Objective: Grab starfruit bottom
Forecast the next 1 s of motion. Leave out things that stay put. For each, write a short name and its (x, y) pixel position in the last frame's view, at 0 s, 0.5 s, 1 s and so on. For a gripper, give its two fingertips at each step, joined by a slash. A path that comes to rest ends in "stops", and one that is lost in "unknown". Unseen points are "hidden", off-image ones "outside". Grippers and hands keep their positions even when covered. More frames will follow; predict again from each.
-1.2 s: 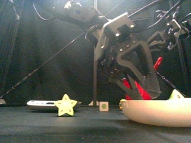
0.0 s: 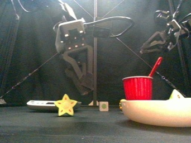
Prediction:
green starfruit piece: (66, 106) (62, 108) (66, 107)
left gripper: (90, 91)/(85, 95) (66, 103)/(63, 103) (64, 111)/(62, 108)

